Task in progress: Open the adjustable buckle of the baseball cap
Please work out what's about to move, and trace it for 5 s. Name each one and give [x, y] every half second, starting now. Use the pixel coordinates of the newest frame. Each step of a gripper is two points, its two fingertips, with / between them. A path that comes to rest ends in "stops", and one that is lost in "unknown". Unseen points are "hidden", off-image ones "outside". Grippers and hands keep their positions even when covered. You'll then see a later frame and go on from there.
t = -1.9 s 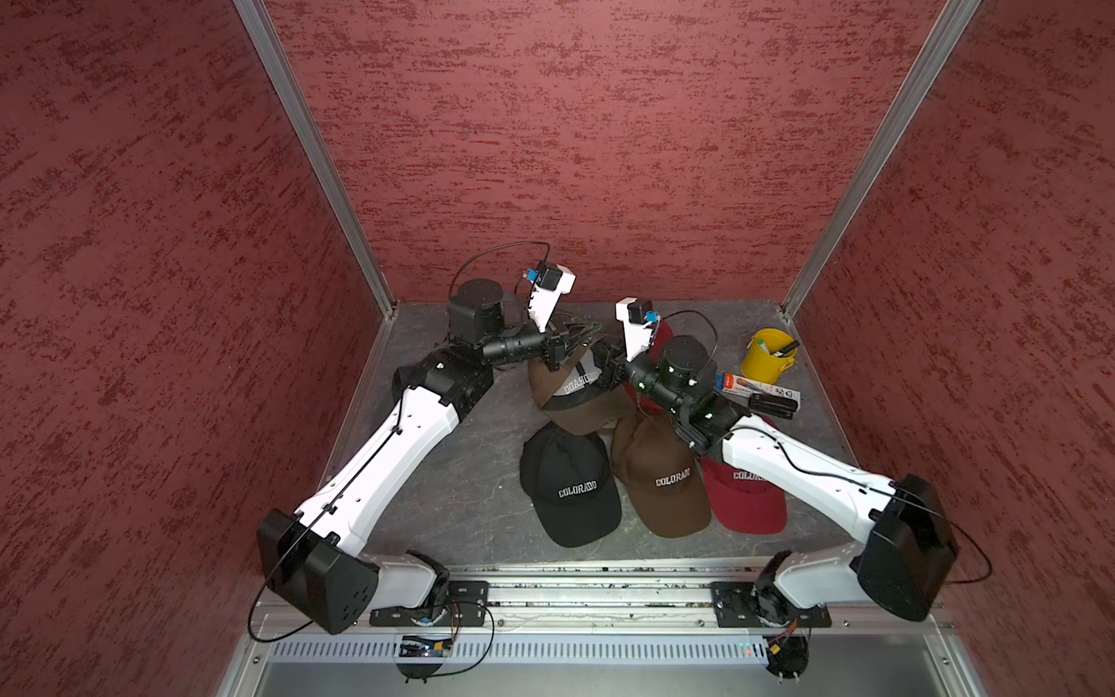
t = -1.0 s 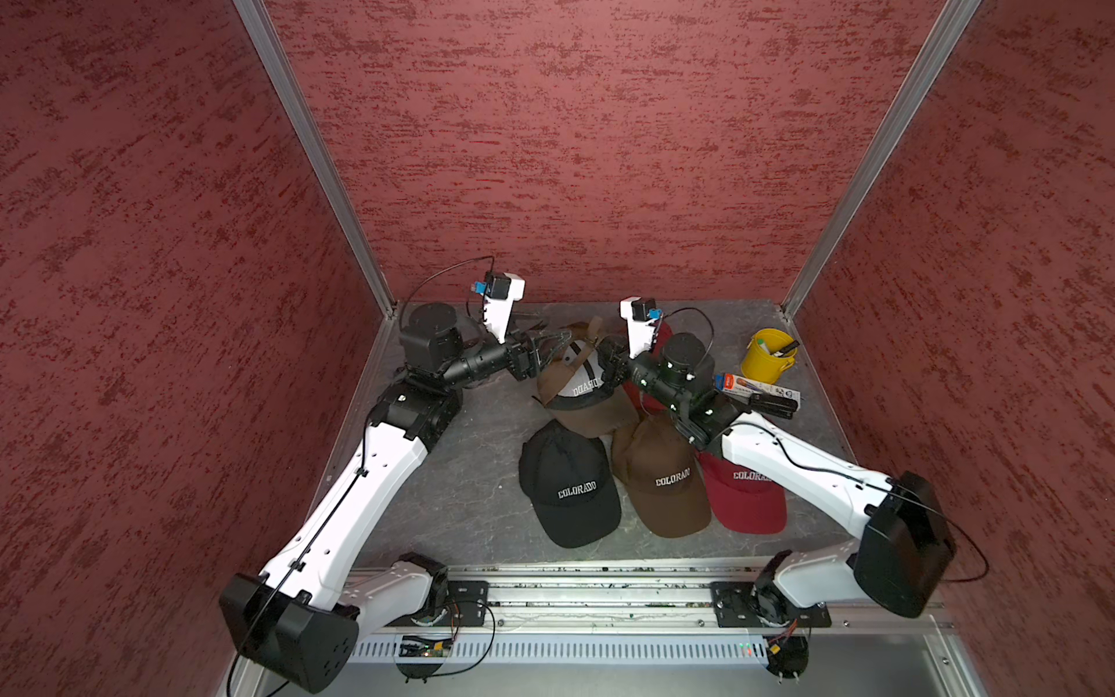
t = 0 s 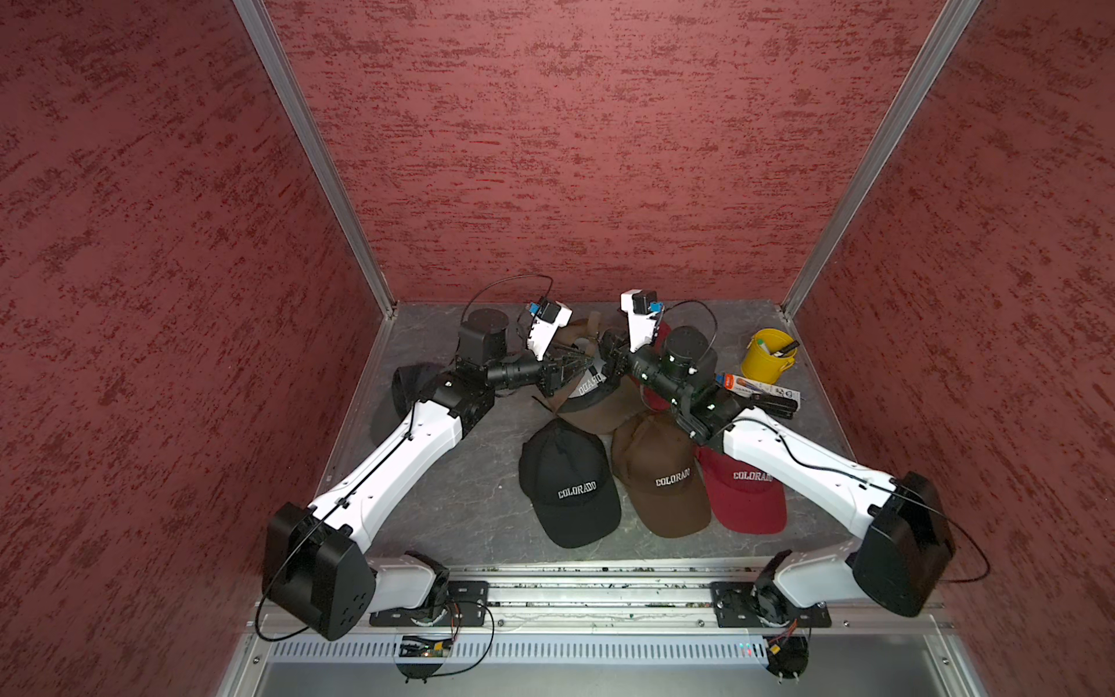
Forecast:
brown baseball cap: [589, 376] [589, 387] [588, 392] [587, 385] [590, 373] [599, 357] [611, 336] [619, 319] [620, 311] stops
robot's left gripper: [588, 356]/[593, 361] [589, 353]/[589, 353] [592, 352]/[592, 353] [597, 349]/[597, 349] [596, 357]/[596, 357] [593, 364]/[593, 365] [583, 352]/[589, 358] [591, 337]/[610, 351] [634, 353]/[659, 368] [636, 346]/[670, 358] [640, 342]/[648, 344]
robot's right gripper: [593, 326]/[593, 326] [594, 329]/[597, 327] [594, 333]/[606, 323] [599, 324]/[600, 323] [603, 318]/[604, 317] [612, 312]/[613, 311] [623, 298]/[624, 298] [650, 270]/[651, 270] stops

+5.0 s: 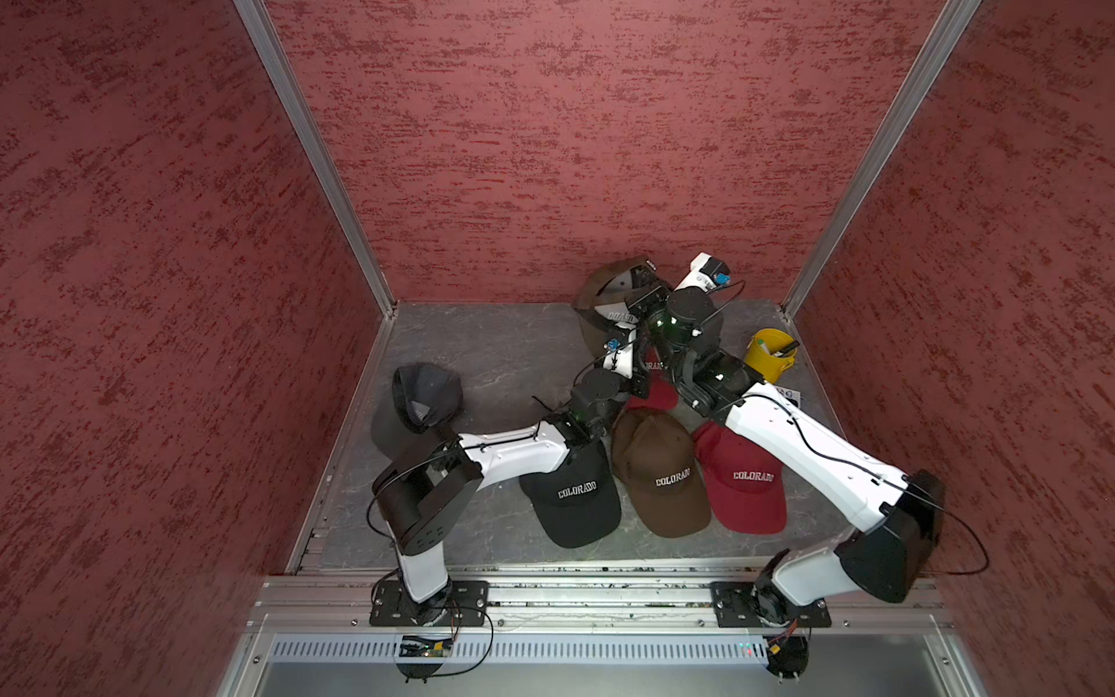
brown baseball cap: [618, 308] [633, 308] [608, 322] [587, 344] [581, 352] [571, 362] stops
robot's left gripper: [640, 342]/[648, 344] [631, 353]/[631, 353] [593, 350]/[594, 350] [577, 361]/[578, 361] [562, 362]/[562, 362] [545, 387]/[558, 379] [530, 384]/[561, 376] [453, 374]/[488, 359] [408, 420]/[436, 393] [404, 411]/[433, 390] [404, 396]/[432, 380]
robot's right gripper: [645, 274]/[646, 274] [642, 284]/[643, 284] [624, 280]/[643, 287] [615, 299]/[638, 299] [619, 302]/[643, 302] [615, 306]/[640, 305] [608, 312]/[634, 310] [586, 330]/[610, 326] [555, 368]/[575, 361] [556, 372]/[576, 364] [545, 358]/[566, 350]

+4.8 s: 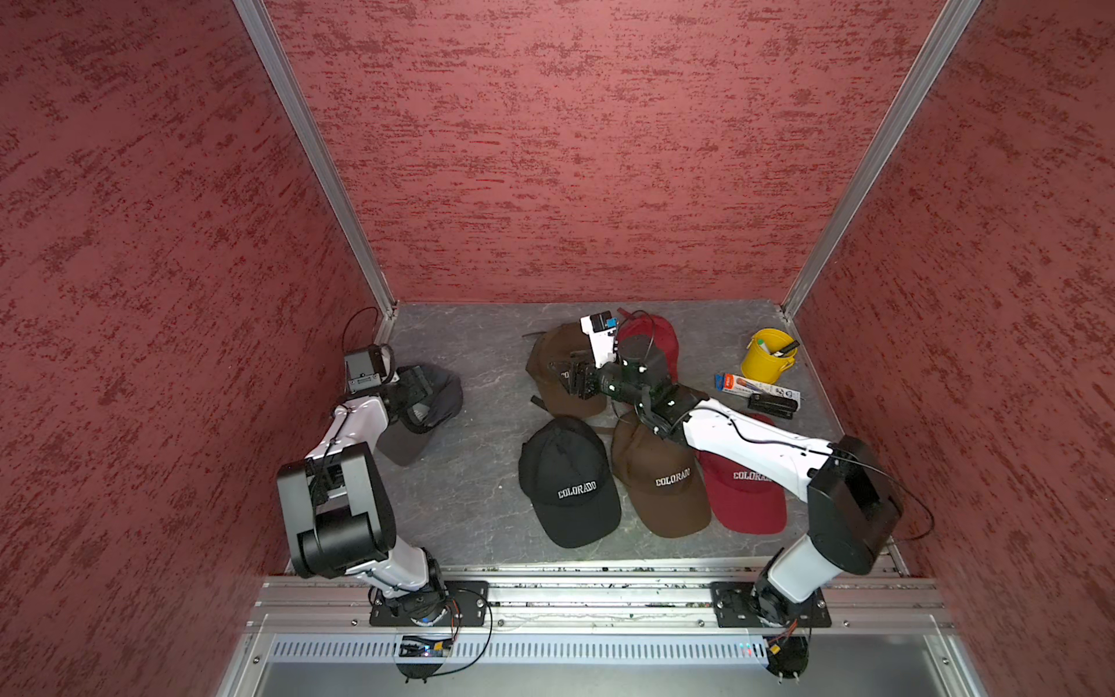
gray baseball cap: [418, 409] [428, 409] [437, 409] [439, 397] [458, 385] [459, 373] [470, 363] [478, 362] [498, 362] [523, 338] [528, 336]
robot's left gripper: [400, 398]/[429, 381] [417, 387]/[428, 380] [431, 381]/[431, 381] [436, 365]/[437, 365] [438, 349]/[438, 349] [454, 332]/[454, 332] [466, 316]/[466, 315] [466, 317]/[466, 317] [464, 332]/[465, 332] [482, 343]/[493, 324] [493, 339]/[509, 328]
robot's right gripper: [551, 363]/[571, 355] [543, 357]/[564, 348] [539, 356]/[560, 346] [540, 370]/[559, 359] [526, 384]/[545, 363] [512, 388]/[532, 358] [511, 370]/[537, 343] [518, 354]/[529, 344] [533, 343]/[534, 343] [539, 308]/[540, 307] [544, 298]/[545, 298]

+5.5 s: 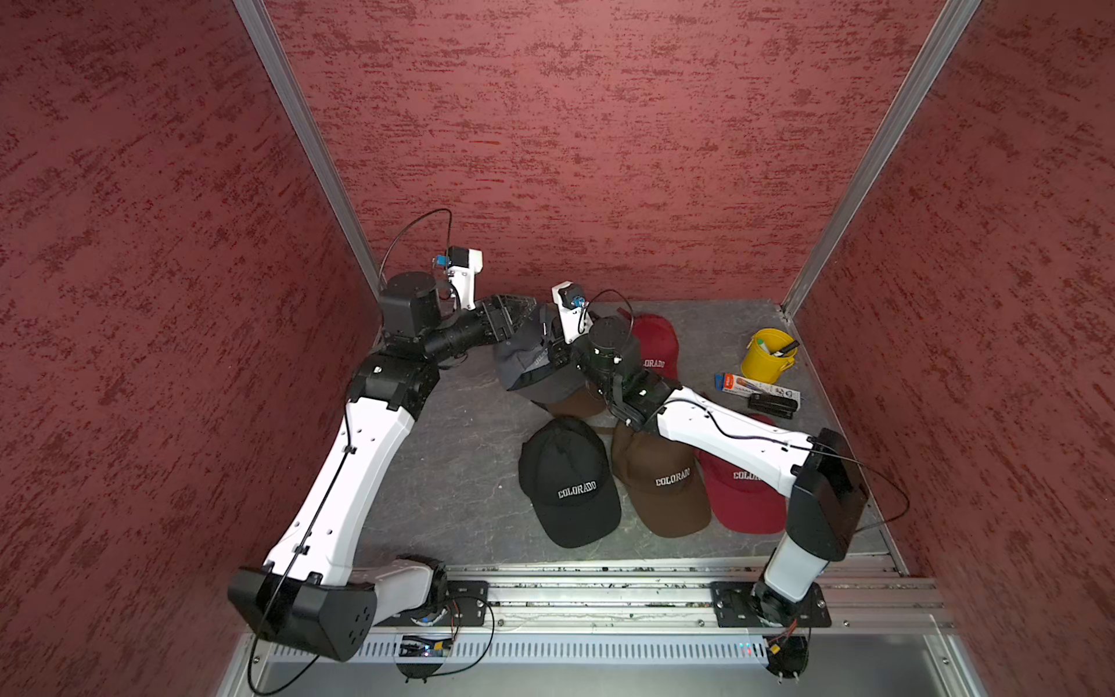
gray baseball cap: [537, 352] [542, 350] [542, 350] [542, 350] [545, 354] [549, 359] [550, 358] [554, 355] [561, 356] [562, 357] [566, 366]
robot's left gripper: [519, 306]/[534, 302] [543, 309]/[558, 307] [545, 309]/[554, 308] [550, 309]/[550, 309] [539, 310]/[540, 310] [532, 307]/[532, 307] [527, 310]/[544, 311] [508, 333]/[531, 339] [543, 345]/[567, 362] [543, 336]/[558, 346] [551, 344]/[551, 344]

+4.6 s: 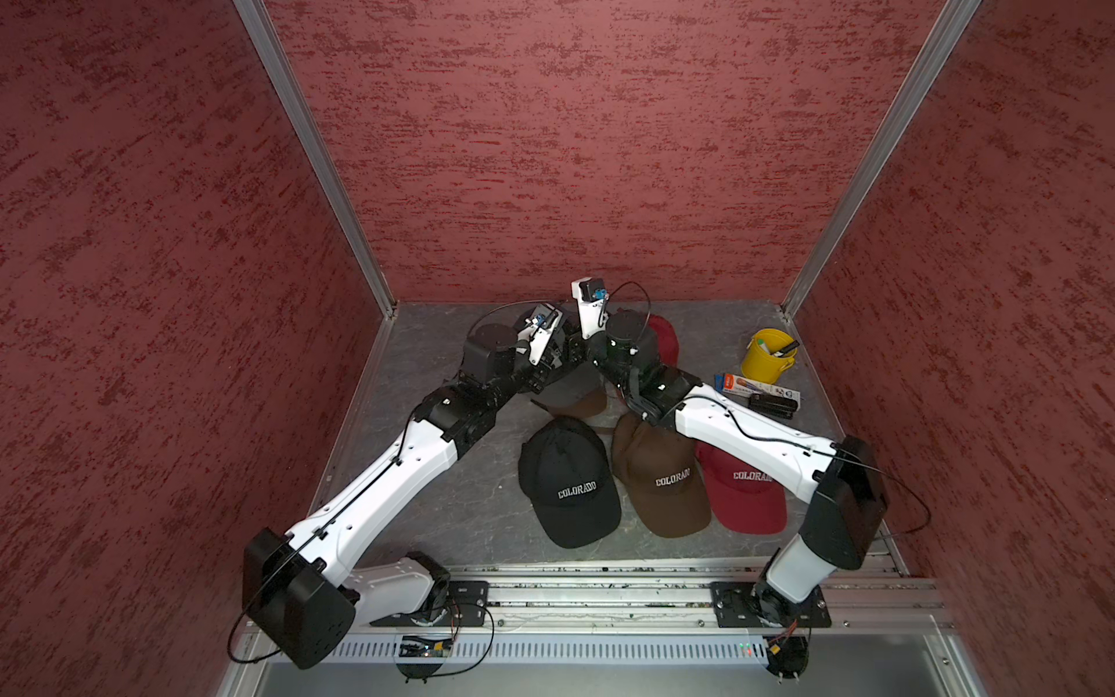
gray baseball cap: [563, 357] [566, 368] [577, 380] [580, 382] [580, 382] [580, 382] [580, 382] [579, 378] [575, 360] [568, 342] [564, 333]
robot's left gripper: [546, 337]/[552, 342] [552, 347]/[553, 348] [561, 349]/[561, 350] [566, 351]/[566, 352] [568, 350]/[568, 351] [566, 346]/[571, 351] [569, 349]/[569, 349] [564, 356]/[565, 357] [547, 345]/[555, 350] [523, 335]/[549, 344] [561, 356]/[590, 369]
robot's right gripper: [561, 314]/[561, 314] [565, 324]/[568, 322] [572, 327]/[587, 314] [575, 333]/[586, 320] [571, 337]/[576, 331] [573, 334]/[574, 333] [571, 334]/[572, 334] [578, 328]/[578, 327] [588, 303]/[589, 303] [585, 284]/[586, 284] [579, 273]/[579, 273]

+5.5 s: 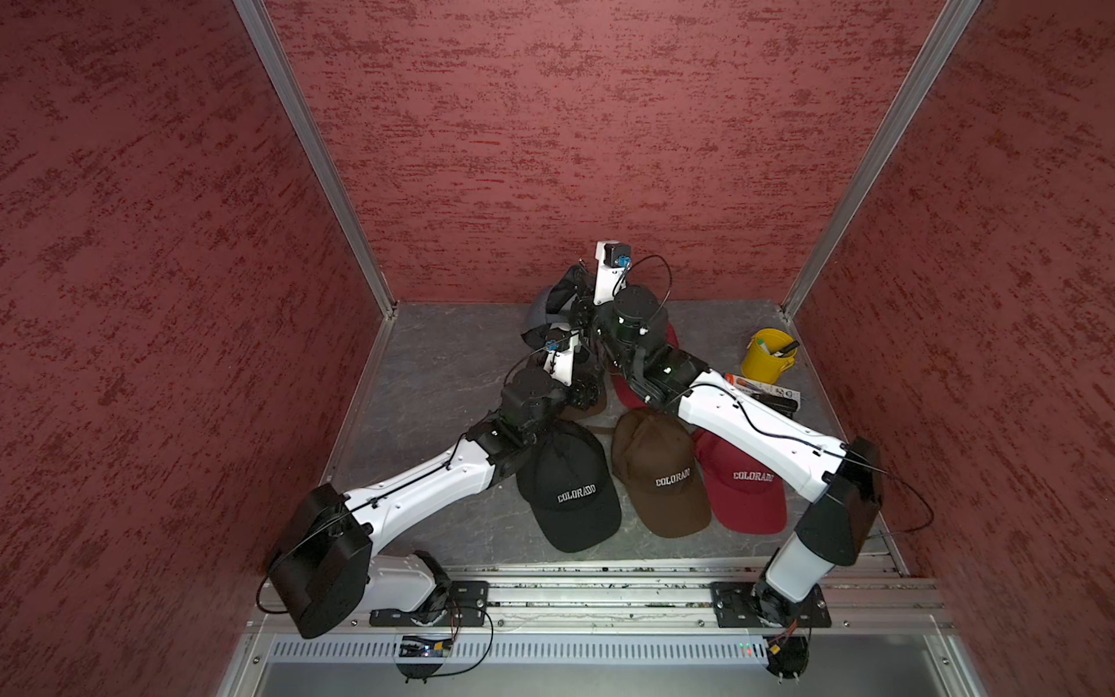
gray baseball cap: [563, 324] [561, 321] [578, 319] [521, 326] [501, 354] [506, 357] [500, 366] stops
robot's left gripper: [575, 350]/[606, 361] [585, 350]/[598, 355] [578, 352]/[579, 352] [521, 353]/[522, 353] [491, 369]/[491, 369] [490, 372]/[490, 372] [473, 397]/[492, 380] [447, 390]/[483, 381] [424, 397]/[466, 392] [424, 391]/[466, 387] [439, 389]/[479, 388]
robot's right gripper: [579, 273]/[580, 273] [580, 273]/[580, 273] [575, 276]/[580, 275] [554, 298]/[584, 287] [569, 321]/[599, 310] [579, 322]/[610, 310] [586, 330]/[620, 318] [621, 332]/[668, 326] [738, 387]/[783, 402] [739, 387]/[783, 399] [728, 388]/[771, 394]

